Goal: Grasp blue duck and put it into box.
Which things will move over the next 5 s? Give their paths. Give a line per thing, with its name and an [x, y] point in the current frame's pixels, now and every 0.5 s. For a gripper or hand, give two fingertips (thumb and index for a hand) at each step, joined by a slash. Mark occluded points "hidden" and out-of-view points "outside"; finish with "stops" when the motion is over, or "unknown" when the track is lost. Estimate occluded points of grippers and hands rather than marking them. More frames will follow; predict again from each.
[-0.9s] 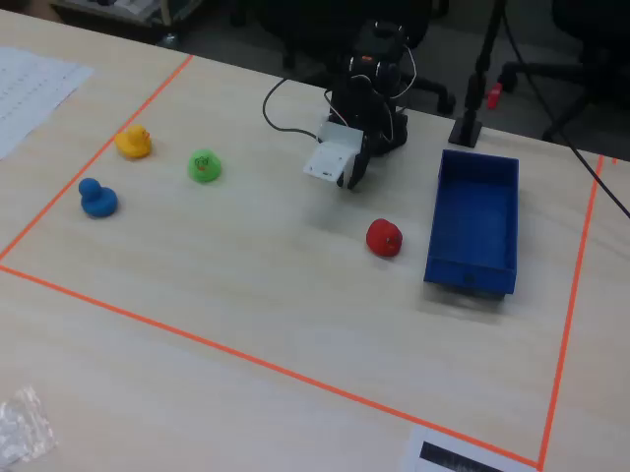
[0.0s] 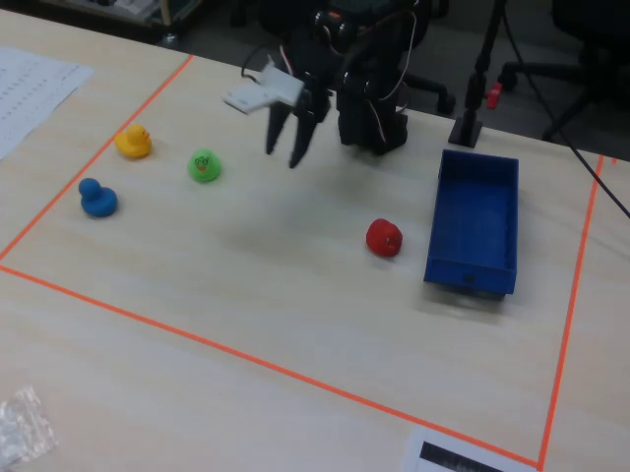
blue rubber duck: [98, 199] [98, 199] [98, 199] [98, 199] [98, 199] [98, 199] [109, 199] [202, 184] [391, 172] [473, 178] [468, 191]
human hand: outside outside outside [628, 158]/[625, 170] [628, 218]/[623, 236] [628, 263]/[626, 285] outside outside outside outside outside
gripper: [268, 160]/[285, 171] [143, 96]/[149, 113] [58, 57]/[54, 72] [44, 101]/[38, 119] [57, 139]/[50, 159] [77, 177]/[71, 197] [98, 202]/[97, 209] [142, 170]/[141, 173] [404, 193]/[410, 194] [491, 198]/[504, 198] [388, 206]/[399, 207]

